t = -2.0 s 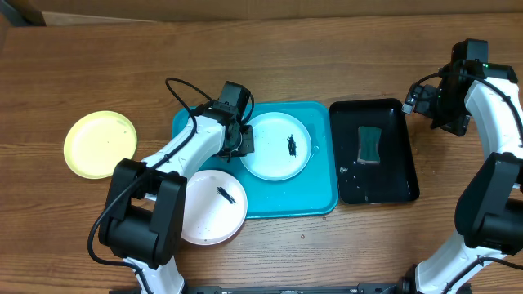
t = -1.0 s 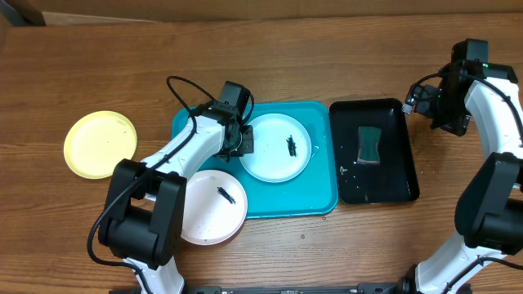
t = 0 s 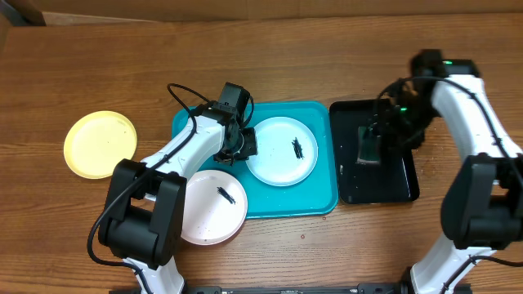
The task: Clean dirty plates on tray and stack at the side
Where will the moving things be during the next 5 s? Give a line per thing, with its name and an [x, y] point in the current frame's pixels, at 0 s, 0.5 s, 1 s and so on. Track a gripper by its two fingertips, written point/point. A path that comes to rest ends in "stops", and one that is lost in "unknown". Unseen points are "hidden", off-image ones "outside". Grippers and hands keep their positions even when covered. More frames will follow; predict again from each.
green sponge: [369, 145] [369, 145] [369, 146] [370, 142] [370, 145] [373, 151] [366, 144] [322, 115] [300, 129] [297, 135] [302, 136]
robot's right gripper: [366, 144]/[391, 149] [360, 150]/[386, 149] [364, 150]/[381, 150] [374, 149]/[374, 149] [374, 152]/[374, 152] [376, 155]/[376, 155] [377, 143]/[377, 143] [322, 118]/[322, 118] [294, 134]/[294, 134] [302, 140]/[302, 139] [311, 141]/[311, 141]

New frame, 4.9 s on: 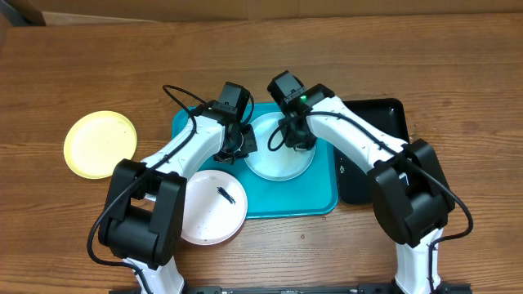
green sponge: [302, 135] [304, 139] [296, 140] [278, 151] [305, 150] [347, 145] [372, 141] stops
robot's right gripper: [308, 140]/[309, 139] [308, 144]/[308, 144] [298, 150]/[298, 150] [280, 161]/[280, 161] [305, 128]/[305, 128] [368, 142]/[369, 142] [376, 148]/[377, 148] [373, 152]/[380, 152] [366, 122]/[396, 122] [424, 114]/[462, 131] [436, 114]/[473, 134]

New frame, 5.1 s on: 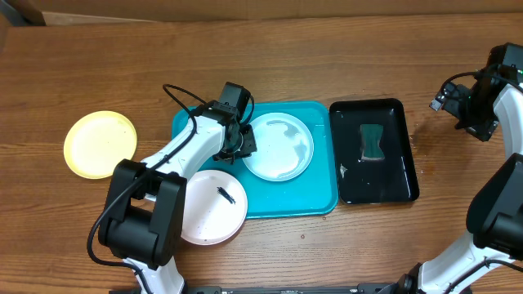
light blue plate: [278, 147] [278, 147] [276, 137] [289, 110] [346, 117] [382, 118] [379, 119] [376, 128] [345, 143] [254, 104] [143, 117]
robot's left gripper: [237, 154]/[243, 152] [240, 154]/[243, 153] [235, 137]/[235, 137] [250, 106]/[250, 106] [311, 111]/[311, 111] [357, 116]/[357, 116] [363, 113]/[363, 113] [363, 122]/[363, 122] [316, 121]/[316, 121] [203, 103]/[203, 103] [91, 139]/[91, 139]

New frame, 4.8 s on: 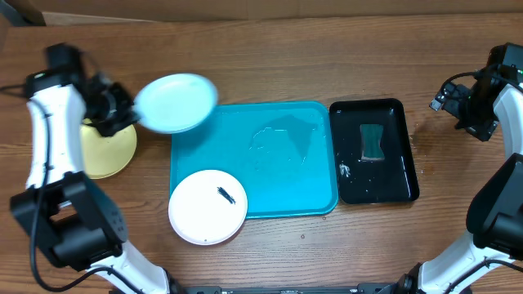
light blue plate: [176, 103] [95, 138] [98, 142] stops
pinkish white plate: [208, 207] [208, 207] [208, 207] [208, 207] [208, 207] [208, 207] [208, 207] [208, 207] [208, 207] [217, 196] [231, 179]
robot's left gripper: [132, 119]/[132, 119] [57, 159]/[57, 159] [44, 175]/[61, 143] [98, 164]/[121, 139] [174, 173]/[203, 165] [166, 182]/[194, 172] [167, 216]/[188, 203] [160, 222]/[179, 209] [163, 217]/[180, 205] [174, 222]/[177, 219] [197, 196]/[197, 196]

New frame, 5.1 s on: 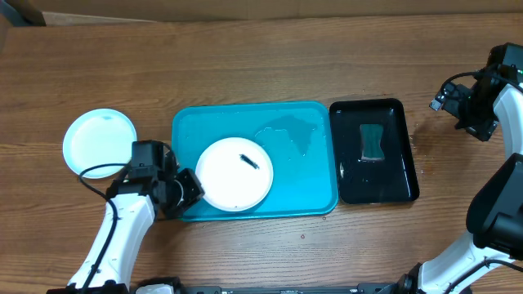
pinkish white plate: [234, 174] [260, 169] [270, 156] [283, 154] [283, 155] [282, 151] stops
robot's left gripper: [201, 192]/[201, 191] [224, 182]/[224, 182] [234, 157]/[234, 157] [245, 159]/[245, 159] [240, 158]/[250, 155] [243, 157]/[243, 157] stops
robot's right gripper: [436, 114]/[473, 134] [436, 114]/[472, 134] [436, 114]/[472, 134] [436, 114]/[473, 134] [436, 114]/[472, 134] [436, 114]/[472, 134] [436, 114]/[472, 133] [408, 128]/[424, 142] [375, 140]/[402, 145] [364, 155]/[382, 155] [357, 163]/[387, 163]

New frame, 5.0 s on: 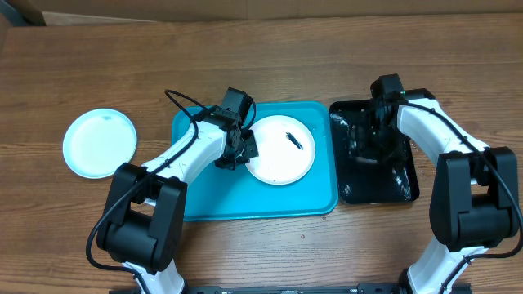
green sponge: [367, 145] [367, 146] [369, 144] [369, 146] [369, 147] [369, 147] [369, 146] [369, 140] [370, 136] [372, 135] [373, 134]
robot's left gripper: [242, 159]/[242, 158] [242, 159]/[242, 159] [242, 159]/[242, 159] [242, 159]/[242, 159] [242, 159]/[242, 159] [242, 159]/[242, 159] [242, 158]/[243, 158] [236, 158]/[237, 158] [229, 161]/[236, 159] [234, 157]/[235, 156] [234, 158]/[236, 158]
robot's right gripper: [357, 163]/[387, 163] [357, 161]/[389, 161] [357, 149]/[388, 149] [368, 140]/[375, 141] [363, 147]/[387, 148] [364, 156]/[380, 157] [372, 154]/[373, 154] [372, 142]/[373, 142] [370, 144]/[371, 144] [374, 149]/[374, 149] [376, 139]/[376, 139]

